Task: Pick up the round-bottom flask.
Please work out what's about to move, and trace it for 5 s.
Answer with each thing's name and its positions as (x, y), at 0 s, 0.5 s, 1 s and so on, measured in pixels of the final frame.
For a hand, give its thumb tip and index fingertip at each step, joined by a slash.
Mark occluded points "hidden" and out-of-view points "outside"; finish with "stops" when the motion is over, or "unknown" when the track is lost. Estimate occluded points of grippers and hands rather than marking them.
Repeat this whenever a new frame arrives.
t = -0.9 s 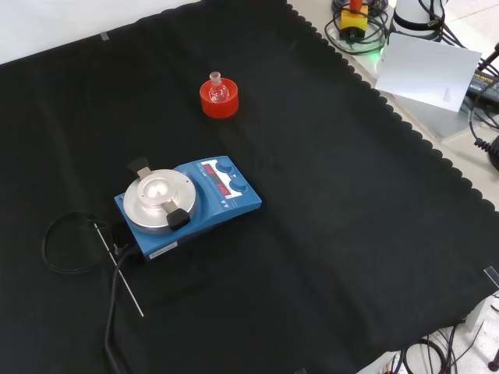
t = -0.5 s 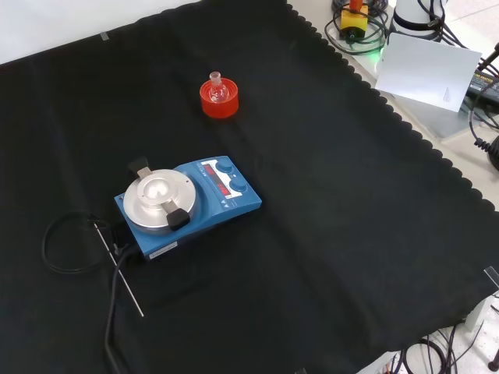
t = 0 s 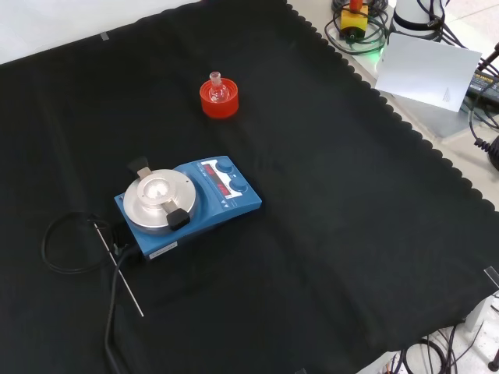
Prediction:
white five-fingered robot hand: outside outside outside outside (234, 43)/(193, 35) (229, 61)/(198, 59) (224, 66)/(192, 62) (227, 71)/(195, 65) (228, 74)/(197, 67) (228, 78)/(195, 72) (226, 80)/(195, 76)

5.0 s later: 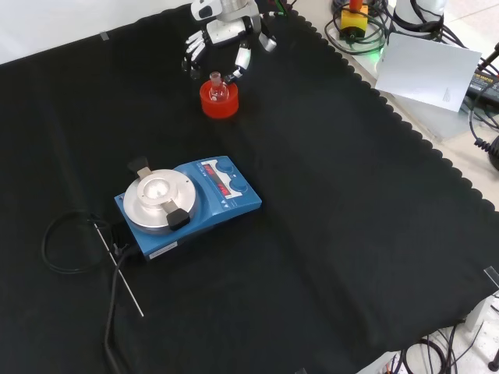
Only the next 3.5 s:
small glass round-bottom flask: (218, 90) (218, 90) (218, 90) (218, 89) (217, 87) (215, 82) (213, 77) (211, 74)
white five-fingered robot hand: (226, 80)/(195, 76) (224, 80)/(195, 76) (224, 82)/(198, 79) (223, 83)/(200, 79) (222, 81)/(201, 77) (222, 76)/(202, 71) (222, 72)/(202, 66) (222, 69)/(202, 63)

